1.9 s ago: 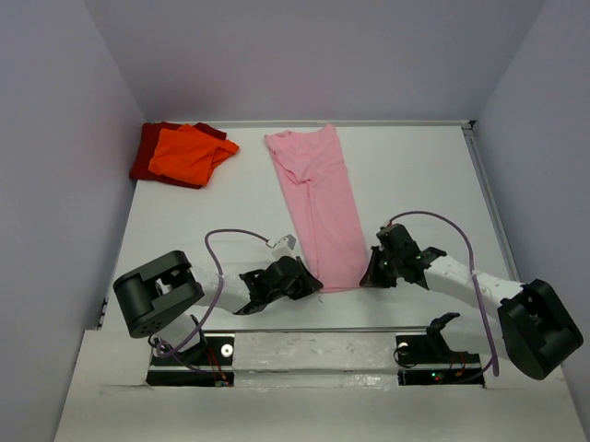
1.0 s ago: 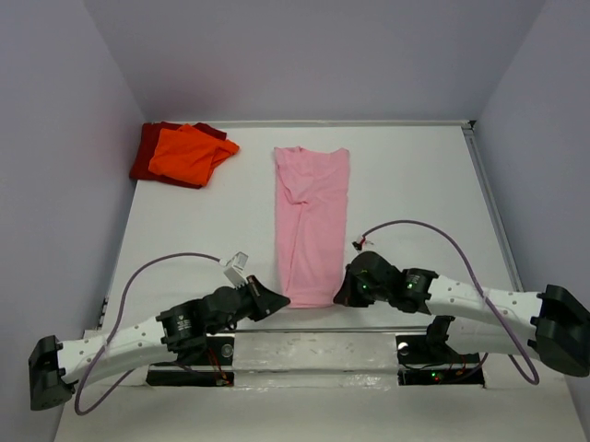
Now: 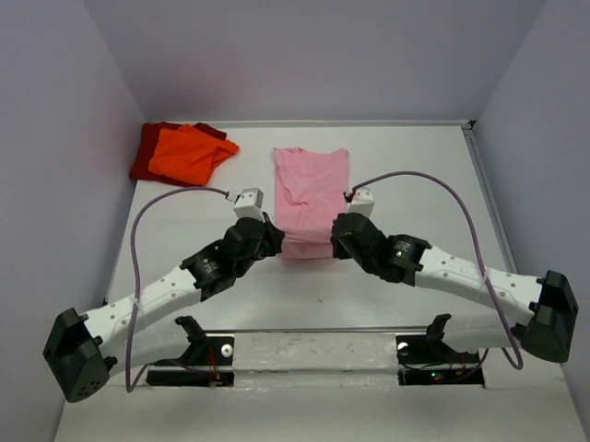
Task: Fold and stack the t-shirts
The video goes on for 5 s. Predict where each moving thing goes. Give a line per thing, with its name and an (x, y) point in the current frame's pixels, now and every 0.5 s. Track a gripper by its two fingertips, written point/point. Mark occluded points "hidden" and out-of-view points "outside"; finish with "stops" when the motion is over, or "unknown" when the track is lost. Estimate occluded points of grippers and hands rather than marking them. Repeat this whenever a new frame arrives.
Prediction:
robot's left gripper: (281, 232)/(281, 232) (284, 210)/(284, 210) (286, 208)/(286, 208) (290, 200)/(290, 200) (262, 190)/(289, 185) (261, 192)/(288, 185) (282, 217)/(308, 212) (279, 221)/(304, 215) (280, 220)/(305, 216) (280, 221)/(305, 217) (278, 226)/(303, 222)
robot's right gripper: (335, 237)/(335, 237) (340, 215)/(340, 215) (337, 214)/(337, 214) (339, 208)/(339, 208) (339, 203)/(352, 201) (342, 185)/(359, 184) (322, 196)/(337, 192) (317, 201)/(331, 198) (311, 207)/(325, 203) (310, 213)/(324, 209) (311, 202)/(325, 197)

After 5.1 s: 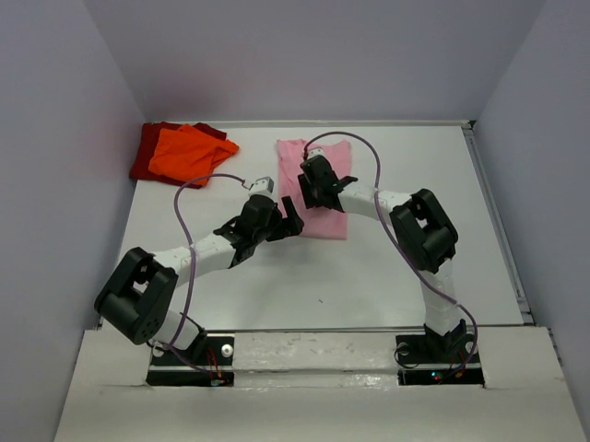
pink t-shirt: (313, 190) (319, 178) (317, 172) (317, 172) (317, 172) (317, 172) (317, 172) (317, 172) (317, 176) (314, 197) (316, 215)
robot's left gripper: (278, 227)/(303, 222) (278, 229)/(303, 225) (278, 233)/(303, 229) (279, 226)/(304, 222) (271, 210)/(293, 202) (276, 208)/(294, 199) (280, 205)/(297, 195) (289, 206)/(306, 199) (294, 211)/(294, 211) (294, 235)/(294, 235) (298, 256)/(298, 256)
robot's right gripper: (312, 198)/(326, 194) (321, 181)/(335, 177) (314, 156)/(328, 152) (327, 171)/(341, 167) (353, 203)/(367, 206) (344, 207)/(354, 211) (344, 212)/(355, 216) (344, 211)/(355, 215) (348, 215)/(348, 215) (353, 228)/(353, 228) (359, 241)/(359, 241)

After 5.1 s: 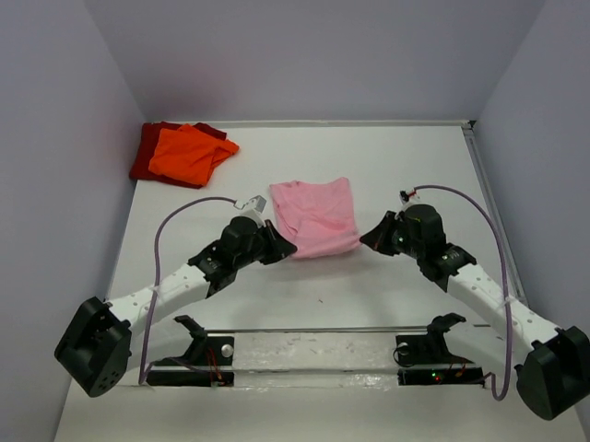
pink t-shirt: (317, 218) (312, 206) (305, 182) (298, 166) (298, 166) (298, 166) (303, 182) (318, 197) stops
robot's left gripper: (295, 246)/(295, 246) (291, 217)/(291, 217) (286, 179)/(286, 179) (246, 171)/(267, 158) (246, 155)/(269, 144) (242, 166)/(265, 156) (240, 165)/(262, 155) (241, 168)/(262, 158) (243, 191)/(263, 181) (242, 203)/(261, 192) (246, 204)/(264, 193)
robot's right gripper: (361, 237)/(361, 237) (351, 207)/(351, 207) (337, 165)/(337, 165) (319, 145)/(341, 149) (315, 153)/(336, 155) (297, 165)/(314, 167) (304, 193)/(322, 194) (317, 209)/(339, 208) (309, 210)/(330, 195) (311, 230)/(326, 211) (308, 222)/(308, 222)

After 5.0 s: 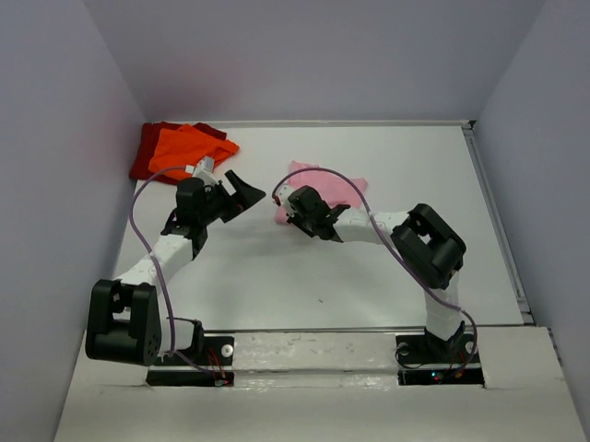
pink t-shirt: (321, 198) (320, 199) (319, 201) (319, 203) (321, 204) (323, 203) (291, 156) (265, 149) (251, 143) (228, 132) (204, 138)
robot's left gripper: (246, 204)/(264, 193) (254, 229)/(269, 215) (267, 222)/(277, 207) (275, 212)/(282, 198) (290, 208)/(298, 195) (297, 203)/(297, 203) (263, 144)/(263, 144) (240, 144)/(240, 144) (233, 128)/(233, 128) (220, 111)/(220, 111) (189, 125)/(189, 125)
robot's right gripper: (307, 223)/(309, 222) (308, 218)/(308, 218) (310, 218)/(310, 218) (310, 219)/(310, 219) (310, 219)/(310, 219) (308, 231)/(327, 214) (305, 261)/(328, 244) (300, 265)/(323, 248) (299, 267)/(321, 249) (296, 272)/(317, 254) (292, 270)/(313, 252)

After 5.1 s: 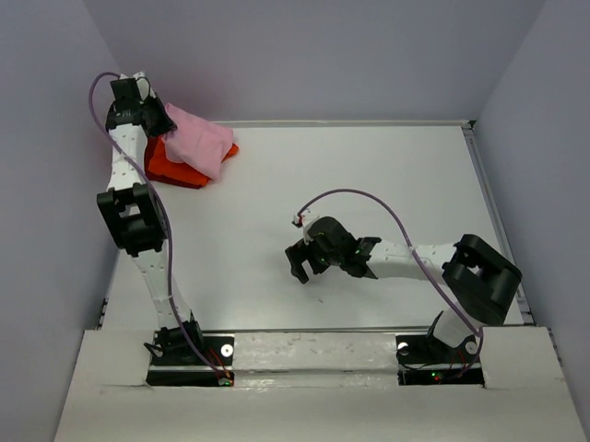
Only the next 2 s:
pink t-shirt: (197, 141) (191, 154) (197, 152) (193, 155) (192, 155)
robot's left gripper: (176, 126)/(176, 126) (153, 163)/(173, 148) (174, 107)/(199, 97) (194, 147)/(223, 140) (254, 196)/(283, 200)
robot's right gripper: (292, 271)/(313, 253) (292, 271)/(314, 254) (292, 268)/(314, 252) (291, 255)/(316, 241) (301, 240)/(329, 230)

